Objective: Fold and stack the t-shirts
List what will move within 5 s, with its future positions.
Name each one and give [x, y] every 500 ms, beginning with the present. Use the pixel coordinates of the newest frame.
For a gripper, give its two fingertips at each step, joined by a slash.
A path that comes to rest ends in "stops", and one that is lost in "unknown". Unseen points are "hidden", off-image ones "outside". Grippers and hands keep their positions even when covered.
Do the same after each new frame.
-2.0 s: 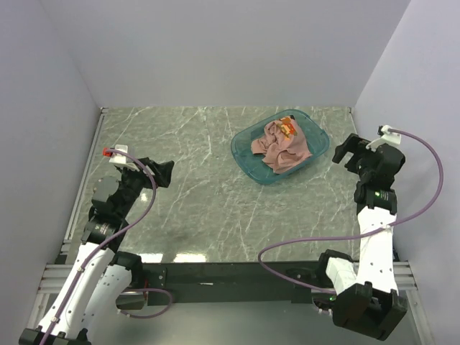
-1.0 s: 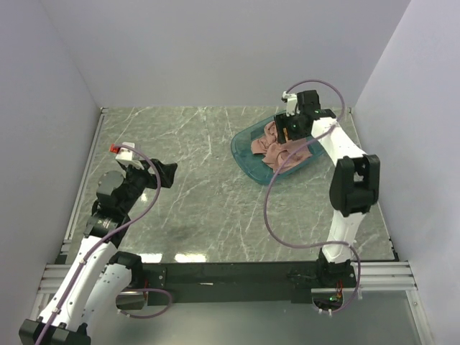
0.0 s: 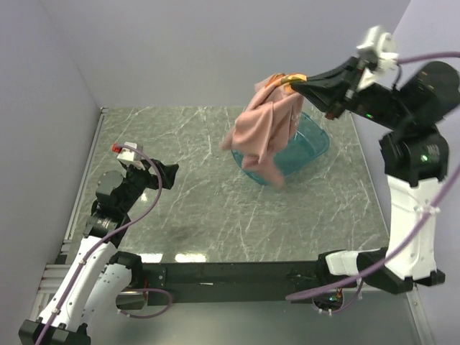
pink t-shirt with pixel graphic: [264, 126] [253, 179] [245, 199] [244, 198] [244, 198] [243, 198] [242, 201] stops
teal plastic bin: [280, 146] [280, 146] [280, 146] [280, 146] [280, 146] [279, 145] [271, 133] [257, 124] [175, 143] [130, 136] [126, 128]
robot's left gripper: [154, 160]/[177, 164] [147, 158]/[171, 161] [148, 158]/[172, 162] [186, 156]/[203, 155] [226, 138]/[244, 135] [233, 146]/[242, 146] [236, 144]/[239, 145] [212, 116]/[216, 115] [132, 152]/[135, 149] [92, 156]/[95, 152] [81, 151]/[91, 136]
robot's right gripper: [289, 80]/[289, 80] [250, 128]/[250, 128] [249, 178]/[253, 169] [283, 179]/[297, 164] [284, 178]/[296, 167] [284, 179]/[296, 168] [286, 178]/[298, 167] stops

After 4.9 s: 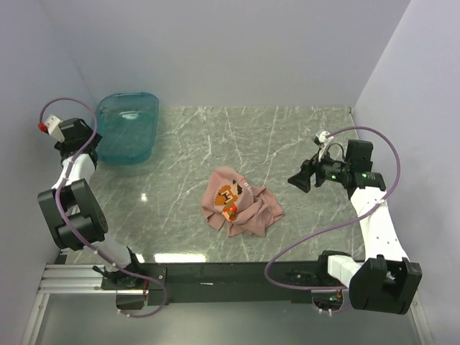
robot's left gripper: [82, 149]/[92, 136] [109, 128]/[126, 115] [180, 169]/[196, 183] [195, 179]/[207, 197] [196, 178]/[208, 198] [200, 179]/[211, 197] [228, 160]/[235, 180] [239, 174]/[238, 187] [232, 186]/[232, 186] [226, 187]/[226, 187] [215, 179]/[215, 179]
robot's right gripper: [288, 179]/[300, 168] [278, 203]/[282, 185] [268, 216]/[270, 198] [261, 205]/[268, 195] [263, 208]/[268, 203] [264, 201]/[264, 201] [264, 205]/[268, 197] [266, 207]/[270, 200] [264, 208]/[269, 203] [258, 215]/[261, 210] [266, 193]/[266, 193]

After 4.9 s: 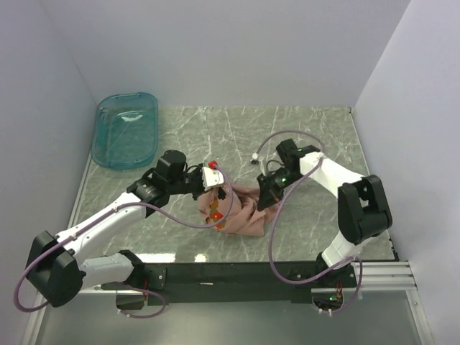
pink t-shirt with pixel graphic: [237, 209] [237, 167] [245, 161] [250, 167] [241, 188] [233, 195] [231, 193] [235, 191] [239, 188] [243, 186] [254, 184]
robot's left gripper: [220, 183]/[220, 183] [200, 148]/[200, 148] [191, 142]/[191, 142] [196, 148]/[196, 148] [208, 180]/[208, 180] [174, 192]/[191, 189] [171, 178]/[192, 180] [171, 177]/[192, 181] [171, 178]/[193, 181] [176, 178]/[196, 182] [195, 166]/[214, 170]
robot's right gripper: [258, 209]/[258, 209] [317, 137]/[317, 137] [364, 119]/[364, 119] [361, 120]/[361, 120] [300, 129]/[300, 129] [249, 133]/[259, 127] [258, 181]/[267, 171] [253, 170]/[262, 164] [255, 174]/[259, 172] [298, 166]/[298, 166] [329, 171]/[329, 171]

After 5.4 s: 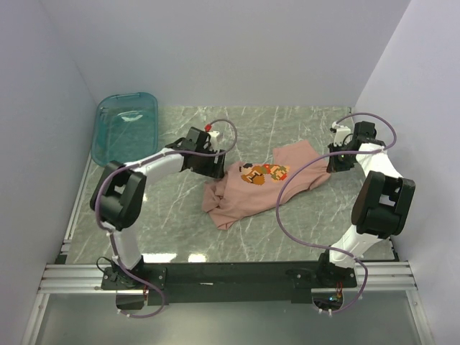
pink t-shirt with pixel graphic: [262, 183] [258, 183] [251, 182] [244, 181] [244, 197] [250, 218] [255, 217] [257, 217] [254, 216] stops
robot's left gripper: [208, 173]/[223, 177] [221, 178]/[221, 178] [184, 122]/[184, 122] [176, 126]/[176, 126] [202, 233]/[211, 238] [178, 214]/[200, 209] [178, 231]/[192, 222] [188, 229]/[192, 226] [181, 204]/[181, 204] [174, 209]/[174, 209] [177, 211]/[177, 211]
robot's right gripper: [328, 171]/[328, 171] [325, 170]/[325, 170] [328, 133]/[328, 133] [331, 114]/[331, 114] [325, 199]/[325, 199] [333, 191]/[333, 191] [346, 190]/[346, 190] [345, 192]/[345, 192] [333, 183]/[345, 176] [291, 167]/[300, 163] [294, 176]/[302, 173]

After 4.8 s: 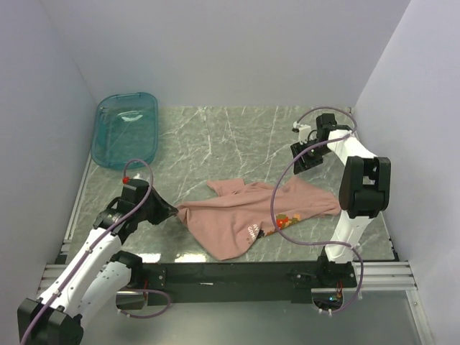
pink t-shirt with pixel graphic: [253, 214] [253, 214] [253, 213] [244, 158] [274, 127] [291, 171] [248, 190] [243, 182] stops
robot's left gripper: [177, 210]/[177, 210] [177, 211]/[177, 211] [175, 206]/[175, 206] [158, 152]/[158, 152] [142, 96]/[142, 96] [153, 100]/[153, 100] [175, 143]/[180, 140] [159, 111]/[180, 105] [148, 157]/[171, 156] [156, 171]/[177, 171] [155, 171]/[177, 171]
robot's right gripper: [295, 173]/[303, 170] [290, 180]/[296, 177] [294, 174]/[294, 174] [335, 88]/[335, 88] [447, 61]/[447, 61] [426, 31]/[426, 31] [282, 103]/[296, 97] [304, 107]/[323, 101] [304, 160]/[316, 160] [316, 174]/[327, 175] [313, 178]/[322, 180]

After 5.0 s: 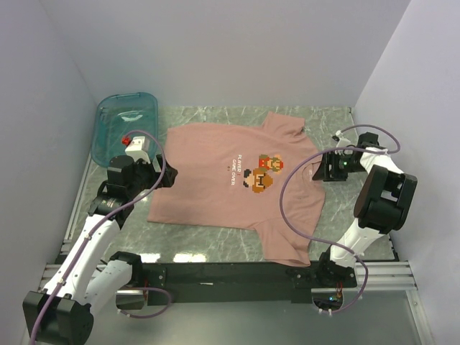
robot's right gripper: [313, 178]/[322, 180] [313, 181]/[322, 182] [312, 181]/[321, 182] [312, 181]/[321, 182] [312, 181]/[321, 182] [312, 181]/[321, 183] [312, 182]/[321, 183] [312, 182]/[321, 183] [309, 182]/[318, 183] [315, 159]/[325, 160] [315, 159]/[323, 160]

